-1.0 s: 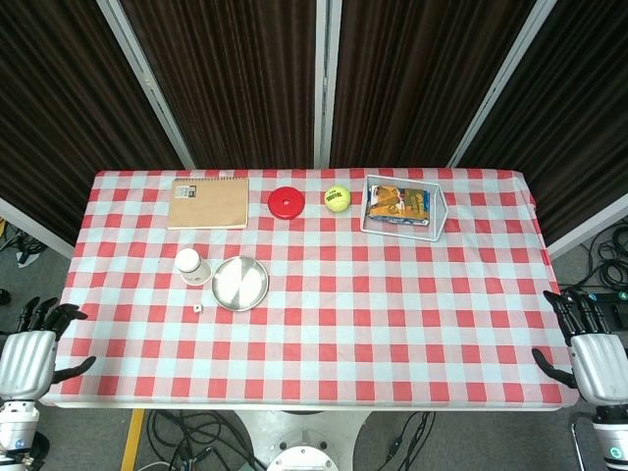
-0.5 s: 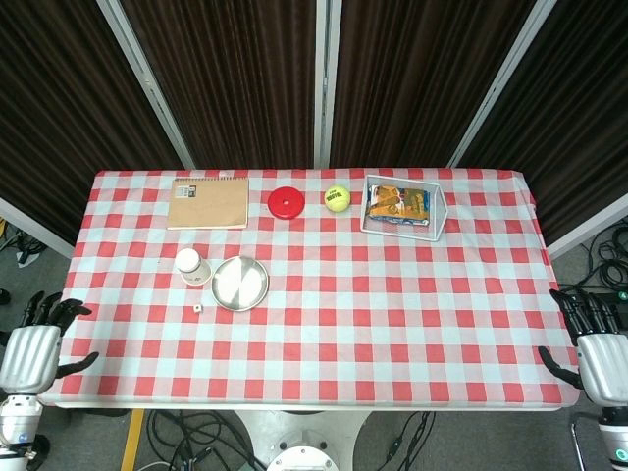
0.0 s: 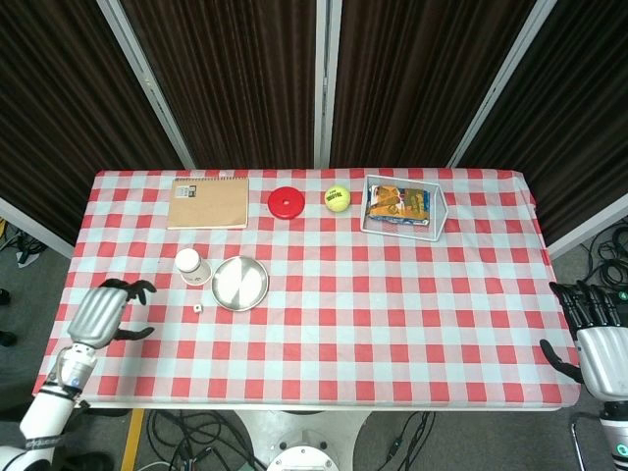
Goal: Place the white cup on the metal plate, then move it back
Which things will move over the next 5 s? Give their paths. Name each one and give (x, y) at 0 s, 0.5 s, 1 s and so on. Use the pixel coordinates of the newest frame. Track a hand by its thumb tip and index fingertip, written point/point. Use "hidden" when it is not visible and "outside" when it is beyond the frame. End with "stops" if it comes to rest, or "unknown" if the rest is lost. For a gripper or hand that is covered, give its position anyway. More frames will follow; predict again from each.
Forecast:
small white die: (197, 308) (197, 308) (197, 308) (197, 309) (209, 305) (225, 293) (230, 285) stops
white paper cup: (193, 267) (193, 267) (193, 267) (193, 267) (193, 267) (193, 267) (193, 267) (193, 267) (193, 267) (193, 268) (208, 267)
left robot hand: (153, 329)/(155, 290) (201, 322)/(203, 299) (200, 316)/(202, 299) (198, 315)/(199, 302) (208, 311)/(209, 300) (226, 299)/(224, 288) (219, 293)/(218, 267) (197, 283)/(193, 244) (196, 279)/(190, 241) (199, 276)/(195, 248) (213, 272)/(211, 249)

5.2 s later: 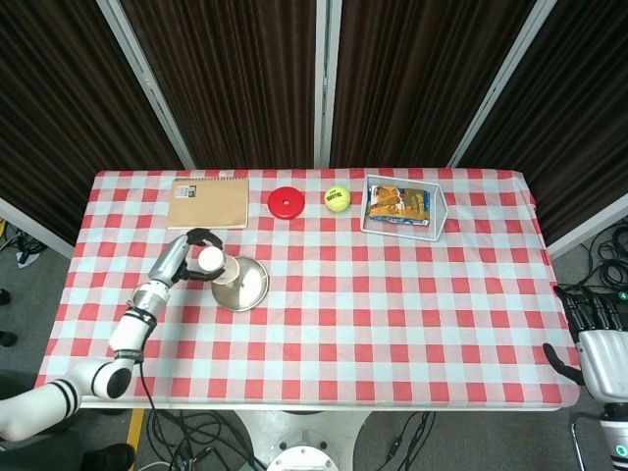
white paper cup: (219, 265) (234, 277) (240, 282) (235, 278) (234, 277) (230, 274) (231, 276) (233, 278) (232, 279) (229, 276) (213, 265)
left robot hand: (223, 271)/(222, 248) (241, 284)/(241, 261) (249, 291)/(250, 268) (244, 286)/(244, 264) (243, 285)/(243, 264) (237, 279)/(237, 258) (241, 283)/(240, 262) (244, 289)/(244, 268) (242, 289)/(242, 267) (238, 282)/(237, 261) (222, 271)/(220, 250)

